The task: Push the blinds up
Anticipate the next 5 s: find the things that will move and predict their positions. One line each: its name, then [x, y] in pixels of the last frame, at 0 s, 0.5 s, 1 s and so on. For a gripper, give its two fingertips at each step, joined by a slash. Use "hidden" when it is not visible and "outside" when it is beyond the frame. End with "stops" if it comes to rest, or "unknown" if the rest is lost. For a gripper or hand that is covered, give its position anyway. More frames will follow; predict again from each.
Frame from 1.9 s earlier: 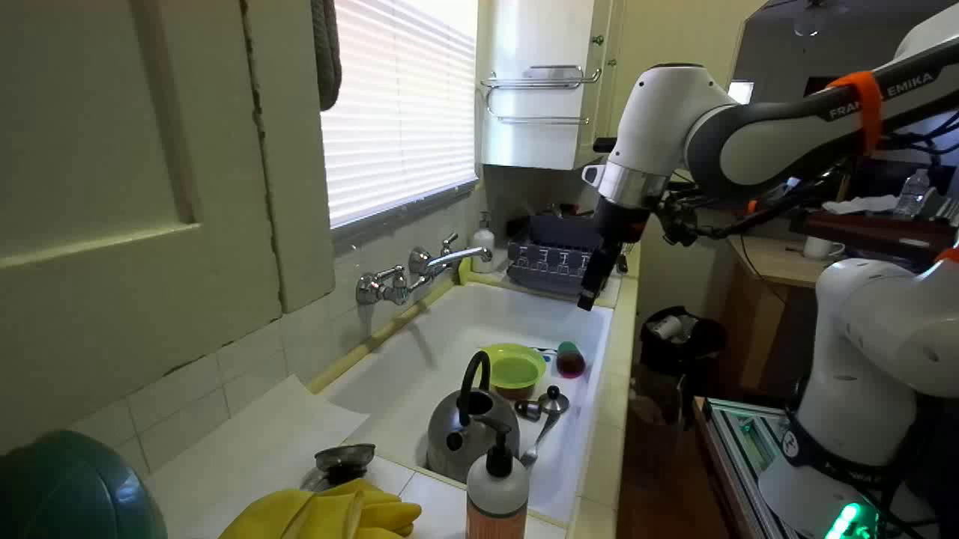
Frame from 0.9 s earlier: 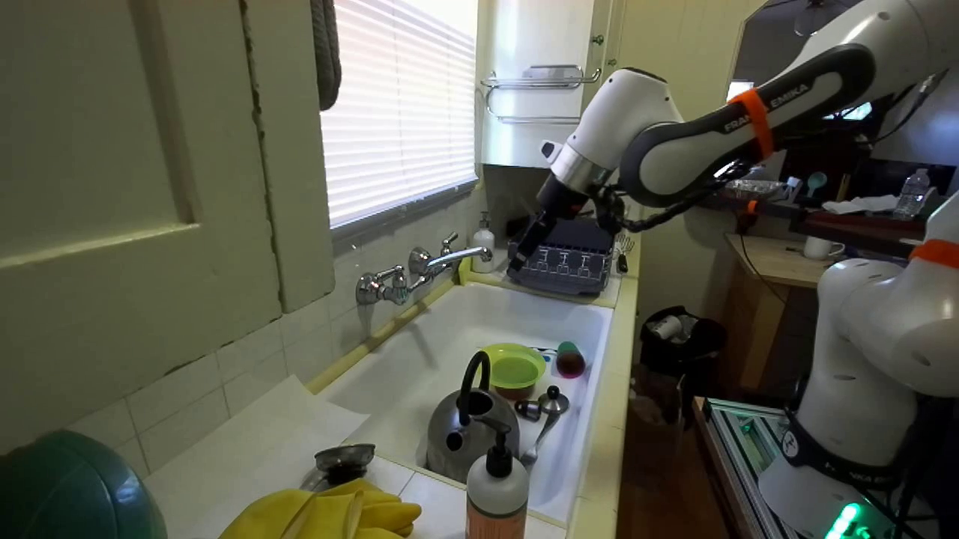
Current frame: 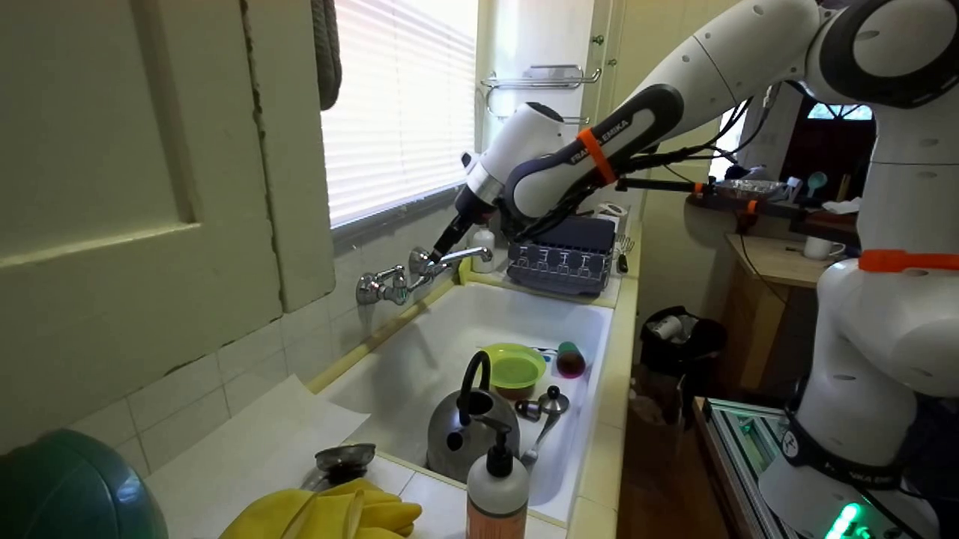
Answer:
white window blinds: [400, 105] [400, 105] [400, 105] [400, 105] [399, 104] [399, 103] [396, 98] [397, 86] [398, 74] [399, 67] [400, 63]
gripper: [448, 243]/[434, 261] [439, 231]/[422, 248] [406, 245]/[397, 253] [388, 243]/[388, 243] [382, 235]/[382, 235] [373, 227]/[373, 227] [364, 214]/[364, 215] [372, 190]/[372, 190] [361, 165]/[360, 165] [355, 137]/[355, 137] [365, 143]/[365, 143]

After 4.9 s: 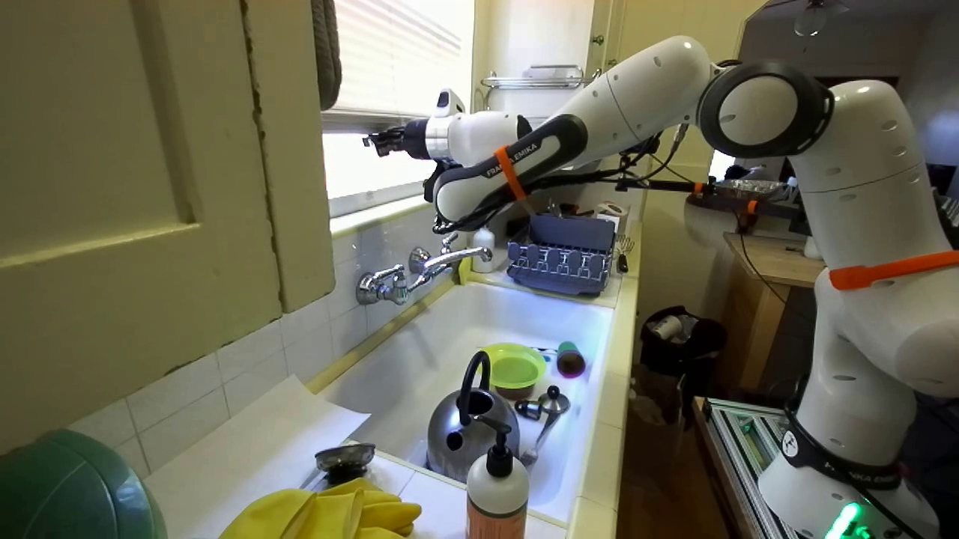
white window blinds: [400, 63] [398, 63] [397, 64] [396, 64] [396, 64] [396, 64] [397, 63] [399, 60] [400, 48] [400, 32] [400, 15]
gripper: [363, 141]/[363, 141] [376, 148]/[376, 148] [376, 162]/[376, 162] [355, 161]/[355, 161] [356, 160]/[354, 161] [349, 154]/[348, 154] [343, 146]/[343, 146] [338, 136]/[338, 136] [327, 111]/[327, 111] [331, 66]/[331, 66] [333, 32]/[333, 32]

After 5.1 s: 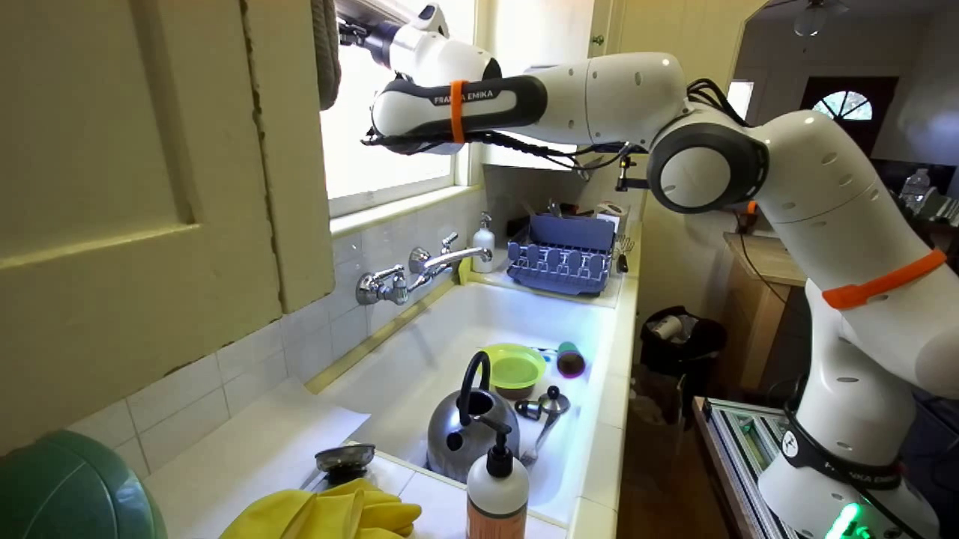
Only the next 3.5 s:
gripper: [332, 24]/[332, 24] outside outside [355, 15]/[355, 15] [352, 37]/[352, 37] [360, 77]/[360, 78] [391, 106]/[379, 109] [442, 128]/[407, 138]

